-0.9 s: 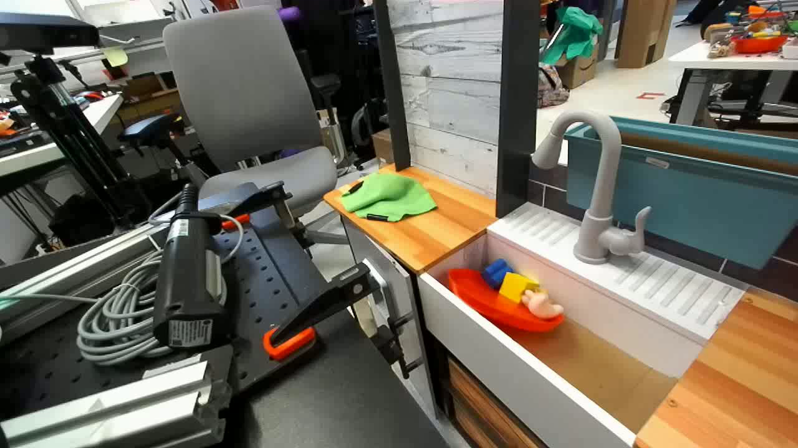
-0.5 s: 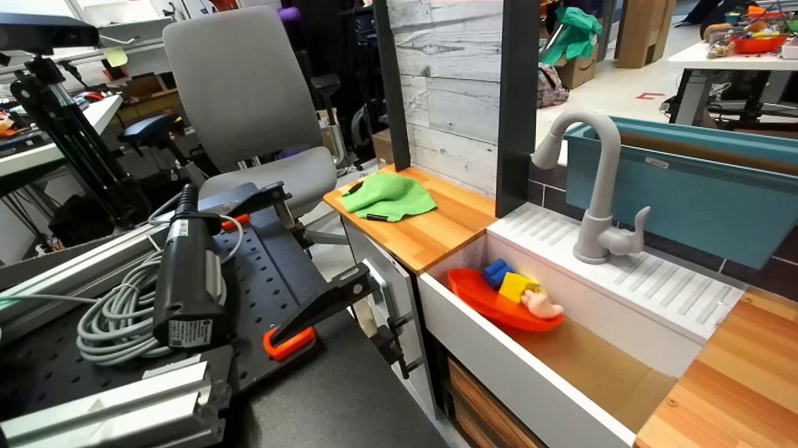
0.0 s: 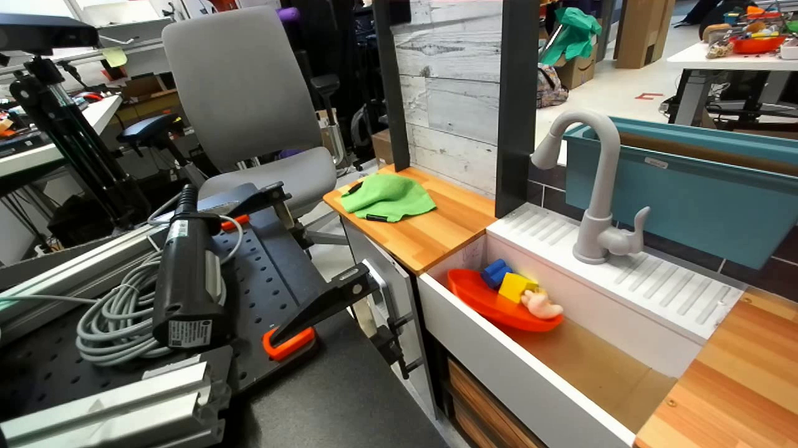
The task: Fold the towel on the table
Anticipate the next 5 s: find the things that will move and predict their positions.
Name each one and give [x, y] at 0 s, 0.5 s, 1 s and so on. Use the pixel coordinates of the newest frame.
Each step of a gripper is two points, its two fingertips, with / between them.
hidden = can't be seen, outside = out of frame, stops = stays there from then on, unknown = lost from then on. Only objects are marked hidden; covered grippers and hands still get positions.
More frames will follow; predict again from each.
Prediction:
green towel: [388, 197] [388, 197] [388, 197] [388, 197] [389, 198] [394, 201] [407, 203] [420, 194] [398, 187] [385, 184] [388, 177]
gripper: [401, 25]/[350, 30] [388, 171]/[353, 156] [387, 221]/[361, 200] [394, 220]/[371, 200] [398, 221]/[383, 207] [395, 214]/[392, 212] [411, 214]/[410, 213] [417, 182]/[416, 181] [389, 168]/[388, 168] [376, 164]/[375, 164] [381, 156]/[380, 155]

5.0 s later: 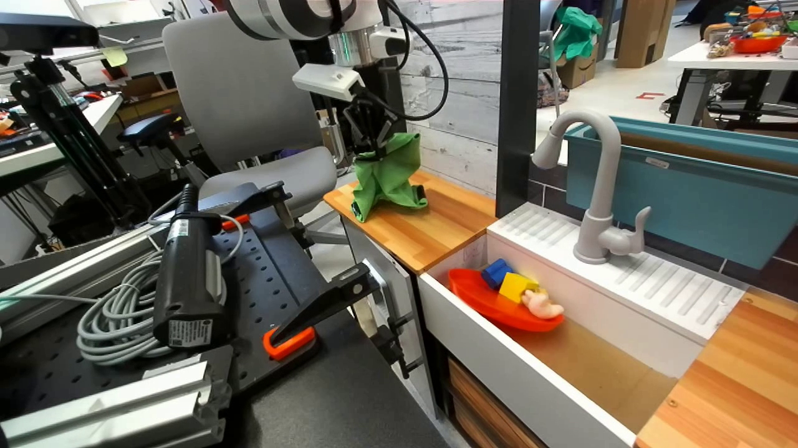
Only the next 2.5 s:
green towel: [388, 177] [388, 185] [389, 193] stops
gripper: [381, 156]/[380, 155] [381, 174]/[378, 173] [384, 182]/[373, 179] [386, 181]/[367, 175] [393, 178]/[365, 170] [387, 178]/[358, 170]

